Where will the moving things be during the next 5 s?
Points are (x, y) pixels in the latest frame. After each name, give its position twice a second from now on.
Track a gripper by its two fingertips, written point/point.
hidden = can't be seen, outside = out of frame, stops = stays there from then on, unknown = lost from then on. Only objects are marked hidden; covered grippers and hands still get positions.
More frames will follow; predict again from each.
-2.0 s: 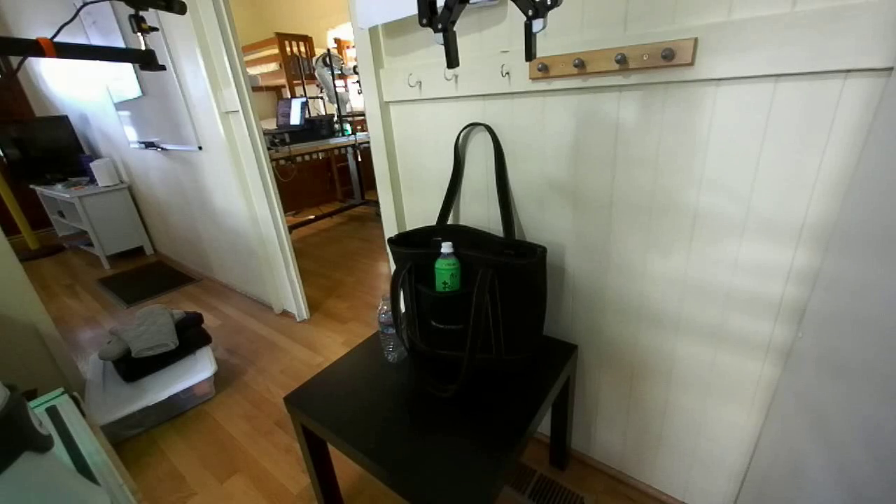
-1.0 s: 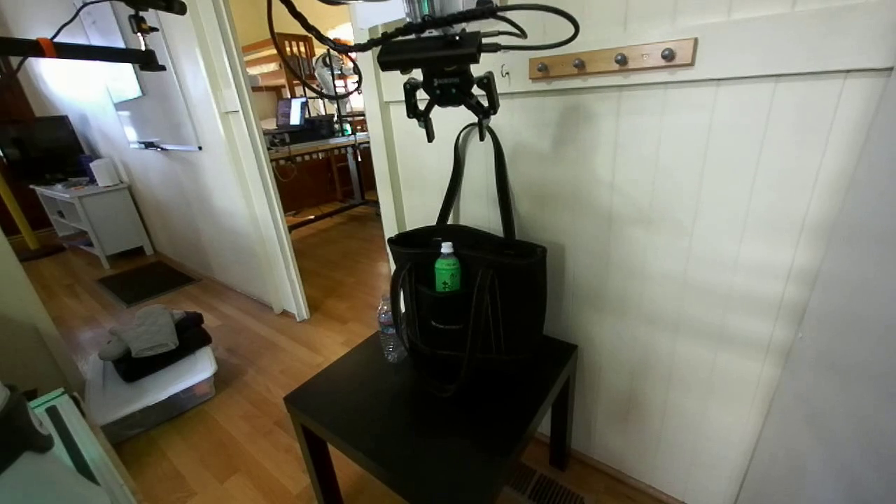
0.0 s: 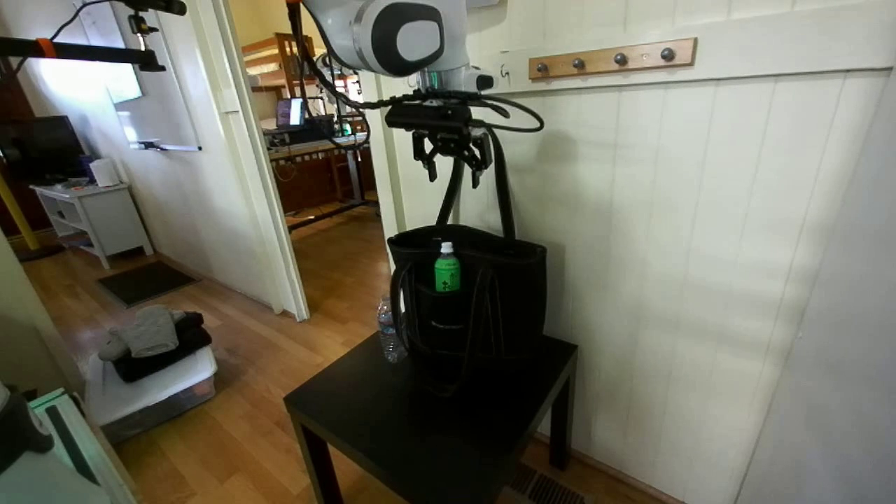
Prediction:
green tea bottle: (448, 279) (448, 279) (448, 279) (448, 279) (448, 279) (448, 278) (448, 277) (453, 272) (451, 273) (451, 268) (451, 258)
gripper: (475, 185)/(436, 180) (465, 219)/(431, 210) (469, 237)/(437, 227) (464, 247)/(432, 238) (463, 251)/(436, 245) (462, 248)/(434, 244) (456, 249)/(443, 247) (463, 243)/(449, 241) (464, 249)/(439, 245) (458, 248)/(445, 247) (459, 233)/(445, 232)

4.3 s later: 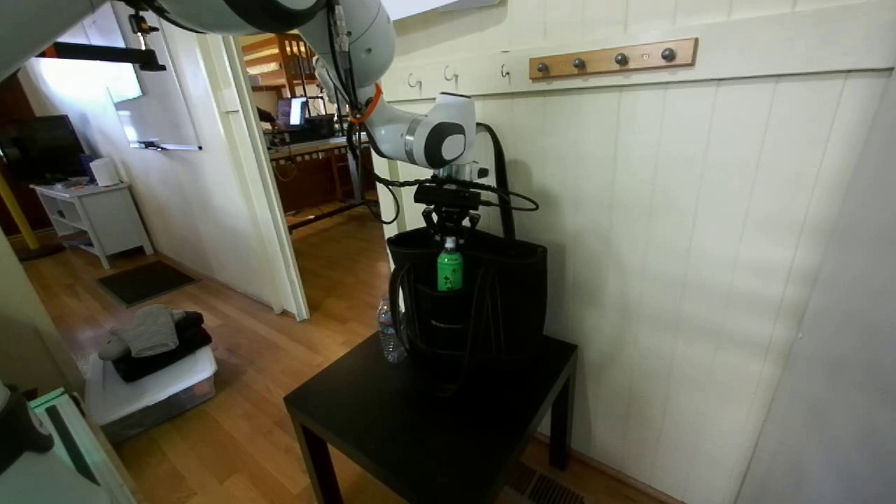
green tea bottle: (451, 273) (451, 262) (450, 251) (447, 239) (440, 236) (430, 248) (433, 273) (445, 300) (460, 328) (463, 348) (464, 366)
gripper: (458, 250)/(444, 248) (459, 242)/(446, 241) (457, 221)/(443, 220) (453, 204)/(438, 205) (439, 199)/(423, 199) (430, 212)/(414, 210) (434, 239)/(418, 236) (441, 264)/(426, 259) (461, 294)/(446, 288) (467, 318)/(453, 312) (470, 336)/(456, 329)

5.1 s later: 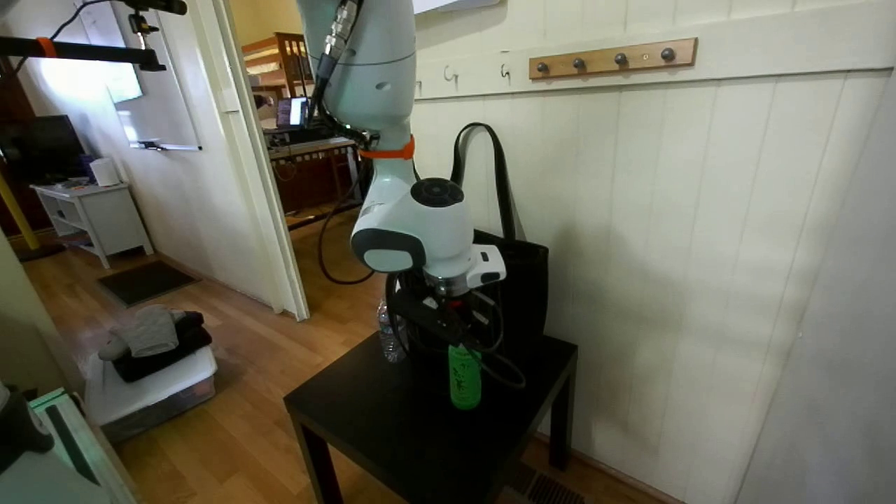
green tea bottle: (465, 371) (460, 381) (459, 388) stops
gripper: (470, 340)/(456, 333) (466, 350)/(453, 343) (470, 361)/(450, 350) (482, 360)/(446, 342) (491, 323)/(455, 304) (479, 318)/(447, 290) (471, 320)/(443, 288) (468, 333)/(443, 301) (470, 337)/(446, 304) (486, 361)/(465, 326) (499, 384)/(479, 349)

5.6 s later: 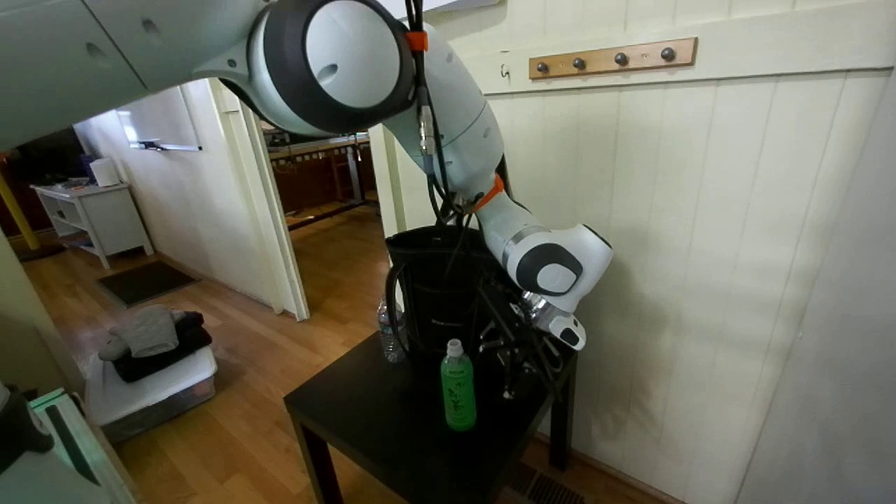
green tea bottle: (458, 391) (454, 389) (451, 389) (448, 390) (437, 394) (427, 399) (422, 402) (417, 404) stops
gripper: (498, 401)/(480, 366) (492, 407)/(475, 373) (487, 415)/(472, 381) (481, 414)/(466, 379) (467, 416)/(453, 382) (449, 413)/(437, 378) (440, 412)/(429, 376) (429, 409)/(421, 382) (422, 411)/(412, 374) stops

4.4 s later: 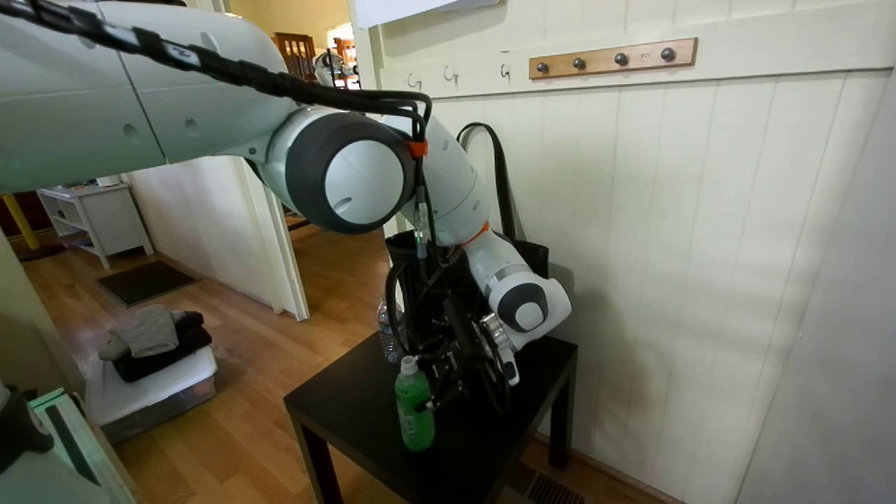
gripper: (417, 410)/(408, 374) (417, 410)/(408, 376) (418, 408)/(410, 372) (419, 409)/(414, 376) (425, 410)/(420, 379) (426, 414)/(421, 383) (425, 419)/(420, 388) (425, 424)/(419, 393) (429, 427)/(422, 396) (427, 429)/(420, 397) (421, 428)/(416, 406)

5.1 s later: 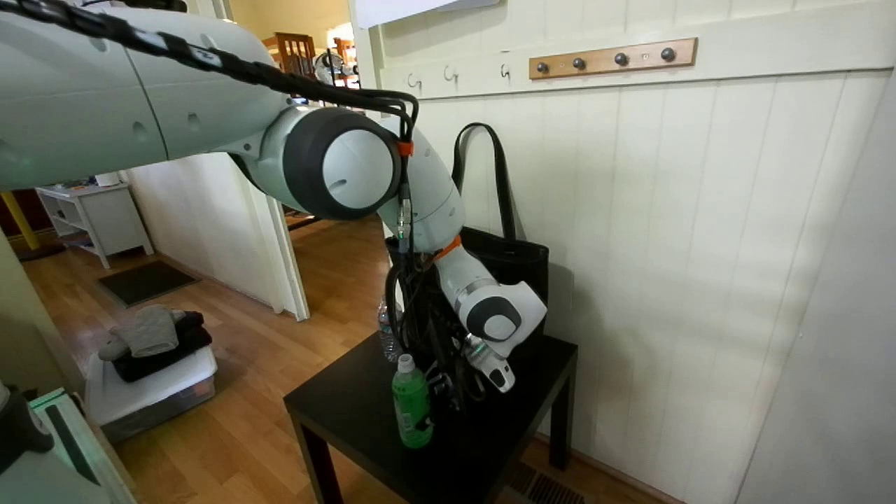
green tea bottle: (412, 405) (422, 400) (433, 386) (444, 370) (442, 346) (428, 325) (434, 305) (442, 284) (449, 263) stops
gripper: (421, 427)/(416, 406) (431, 423)/(425, 403) (454, 410)/(446, 390) (463, 387)/(452, 370) (458, 360)/(446, 345) (445, 341)/(433, 326) (456, 314)/(441, 302) (459, 289)/(442, 278) (471, 262)/(453, 253) stops

